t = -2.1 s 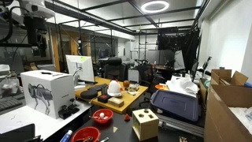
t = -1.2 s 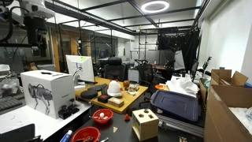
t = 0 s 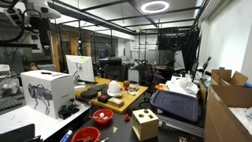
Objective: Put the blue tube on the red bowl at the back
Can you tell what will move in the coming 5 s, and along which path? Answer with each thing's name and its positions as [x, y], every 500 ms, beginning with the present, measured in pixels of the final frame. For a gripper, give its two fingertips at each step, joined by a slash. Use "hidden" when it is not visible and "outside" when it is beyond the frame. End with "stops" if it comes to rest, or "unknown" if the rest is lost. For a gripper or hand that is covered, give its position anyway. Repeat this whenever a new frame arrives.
gripper: [49, 54]/[48, 55] [62, 62]/[55, 63] [71, 71]/[62, 72] [73, 81]/[63, 81] [75, 89]/[64, 90] [71, 98]/[60, 98] [70, 103]/[59, 102] [73, 109]/[62, 108] [72, 116]/[61, 115] [70, 125]/[59, 123] [70, 130]/[59, 128]

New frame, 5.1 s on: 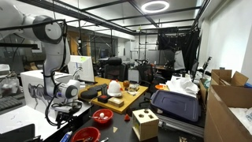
blue toothpaste tube: [64, 140] [64, 140] [64, 140] [64, 140] [64, 140] [65, 140] [66, 138] [69, 129] [73, 122] [77, 116] [86, 103]
gripper: [70, 130]/[60, 128] [70, 132]/[60, 130] [71, 135]/[60, 132] [75, 133]/[66, 131] [75, 134]/[71, 133] [75, 134]/[71, 133] [76, 130]/[73, 130] [81, 118]/[77, 118] [82, 115]/[78, 116] [86, 107]/[82, 108] [92, 94]/[88, 95]

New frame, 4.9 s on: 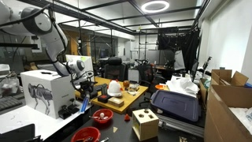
blue toothpaste tube: [84, 105] [89, 98] [96, 99] [104, 101] [110, 103] [107, 108] [101, 115] [98, 113] [97, 110] [98, 110] [100, 114]
gripper: [91, 97]/[87, 98] [94, 90]/[91, 91] [102, 86]/[100, 87] [109, 89]/[107, 90] [114, 93]/[111, 94] [111, 99]/[108, 100] [104, 105]/[101, 107] [101, 103]/[98, 105] [100, 101]/[97, 103] [101, 100]/[98, 102] [103, 100]/[99, 103]

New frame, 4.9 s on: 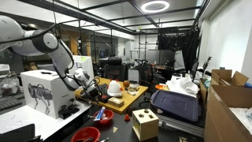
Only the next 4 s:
gripper: [103, 100]/[99, 103] [105, 97]/[98, 102] [104, 95]/[96, 99] [105, 88]/[97, 91] [104, 83]/[96, 84] [112, 78]/[104, 79] [114, 73]/[106, 71] [116, 64]/[103, 61] [112, 63]/[95, 60]

